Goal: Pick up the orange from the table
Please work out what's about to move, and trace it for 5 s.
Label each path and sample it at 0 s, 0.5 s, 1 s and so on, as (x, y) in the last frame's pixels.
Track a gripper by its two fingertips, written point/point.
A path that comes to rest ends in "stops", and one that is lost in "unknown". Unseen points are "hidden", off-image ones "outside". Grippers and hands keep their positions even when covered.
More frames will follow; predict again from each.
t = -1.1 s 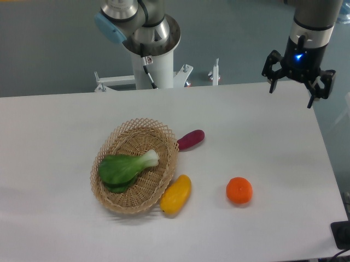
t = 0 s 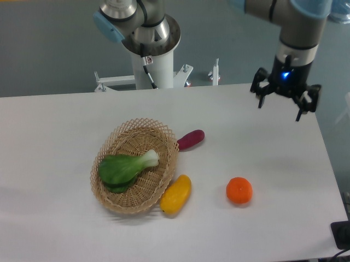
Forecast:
orange: (240, 191) (240, 191) (240, 191) (240, 191) (240, 191) (240, 191) (240, 191) (242, 191) (256, 186) (276, 167) (296, 140)
gripper: (296, 119)/(261, 107) (265, 145)/(232, 139) (262, 176)/(231, 170) (252, 187)/(222, 180) (256, 190)/(226, 183) (253, 194)/(224, 190) (251, 194)/(227, 190) (251, 194)/(230, 191) (263, 192)/(243, 189) (284, 174)/(262, 170) (305, 150)/(281, 145)

